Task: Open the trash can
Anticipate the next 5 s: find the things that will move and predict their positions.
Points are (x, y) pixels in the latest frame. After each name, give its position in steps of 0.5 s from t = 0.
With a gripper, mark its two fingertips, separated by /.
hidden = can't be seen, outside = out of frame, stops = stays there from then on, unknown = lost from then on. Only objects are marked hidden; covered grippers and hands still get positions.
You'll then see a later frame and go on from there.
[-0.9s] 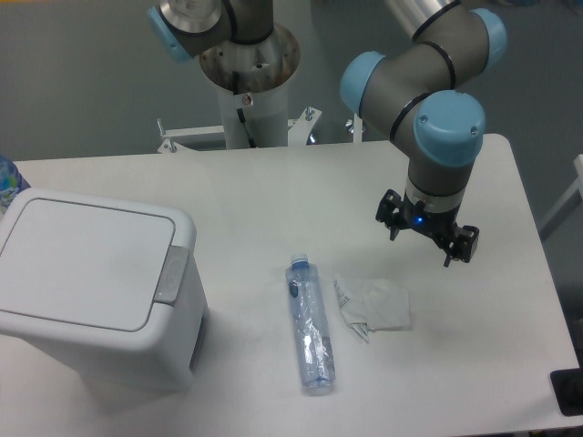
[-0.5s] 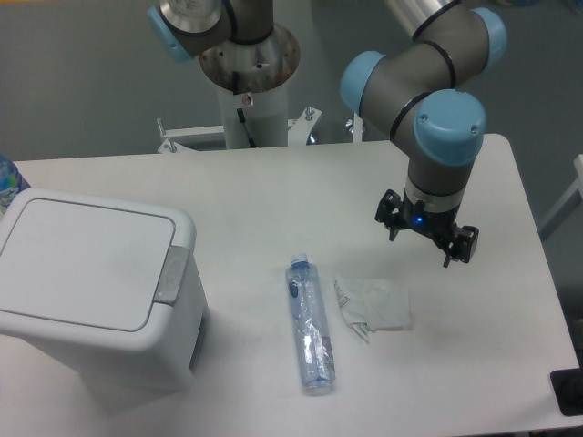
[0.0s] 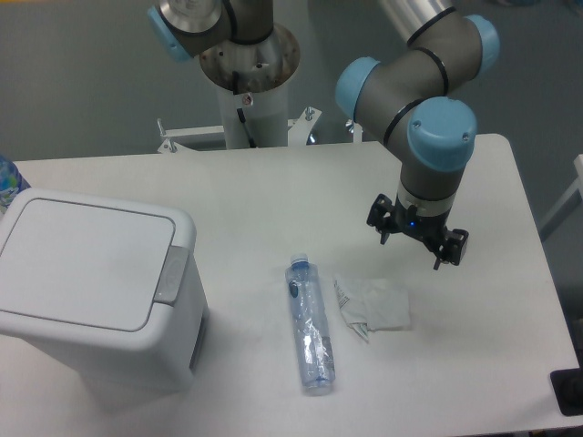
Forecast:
gripper: (436, 263)/(387, 239) (420, 273)/(366, 258) (396, 267)/(339, 252) (376, 276)/(312, 264) (325, 276)/(257, 262) (278, 277)/(210, 259) (253, 283)/(186, 263) (241, 299)/(174, 277) (242, 301)/(175, 279) stops

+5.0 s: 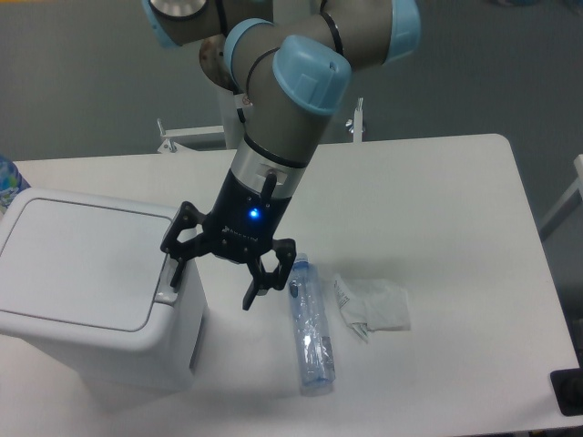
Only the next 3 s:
white trash can lid: (84, 263) (20, 211) (15, 223) (13, 228) stops
gripper: (243, 304)/(177, 283) (244, 306)/(178, 285) (244, 306)/(178, 285) (300, 306)/(233, 289) (360, 310)/(299, 297) (413, 291)/(354, 286) (430, 270)/(374, 260)

